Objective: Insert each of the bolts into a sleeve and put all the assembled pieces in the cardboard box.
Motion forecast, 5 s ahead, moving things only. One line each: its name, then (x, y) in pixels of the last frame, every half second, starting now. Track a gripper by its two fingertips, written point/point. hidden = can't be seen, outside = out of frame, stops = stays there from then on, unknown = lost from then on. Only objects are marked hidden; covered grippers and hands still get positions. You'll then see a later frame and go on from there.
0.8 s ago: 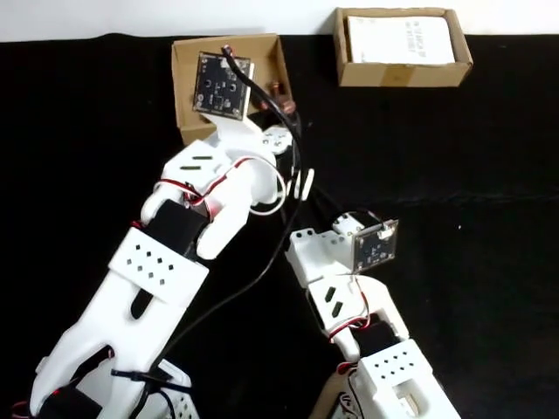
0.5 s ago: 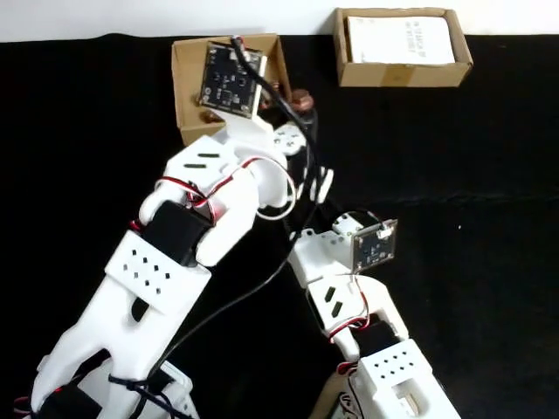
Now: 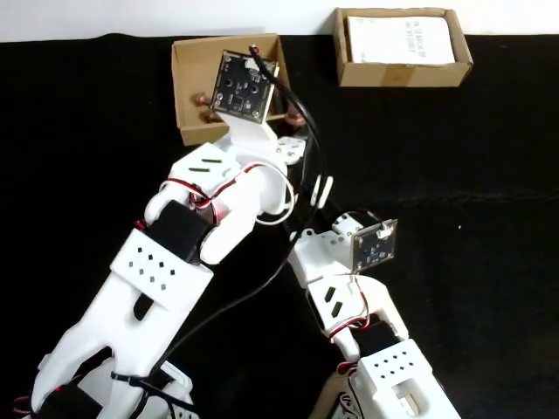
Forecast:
copper-colored bolt: (293, 136) (293, 154) hidden (296, 142) (270, 87) (250, 80) (246, 88) (241, 100) stops
black sleeve: (294, 201) (294, 201) (295, 204) (295, 162) (269, 91) (250, 83) (246, 92) (245, 103) stops
left gripper: (286, 128)/(304, 129) (286, 148)/(304, 150) (278, 169)/(311, 180) (173, 162)/(211, 168) (116, 219)/(143, 219) (112, 250)/(130, 248) (115, 254)/(132, 252) (121, 254)/(139, 253) (138, 255)/(155, 256) (153, 259)/(168, 262) (156, 262)/(171, 265)
right gripper: (286, 202)/(302, 195) (286, 202)/(302, 195) (286, 206)/(303, 199) (286, 161)/(304, 155) (260, 91)/(279, 87) (241, 82)/(258, 78) (238, 92)/(255, 87) (238, 102)/(257, 95) (284, 100)/(305, 95) (350, 113)/(372, 110) (361, 197)/(382, 194)

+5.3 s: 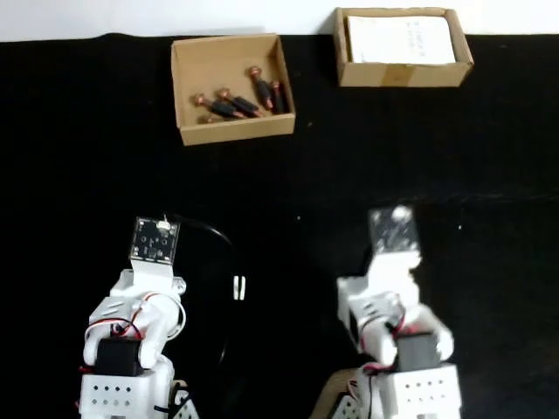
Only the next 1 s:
right gripper: (360, 258)/(378, 254) (369, 264)/(384, 263) (369, 274)/(382, 273)

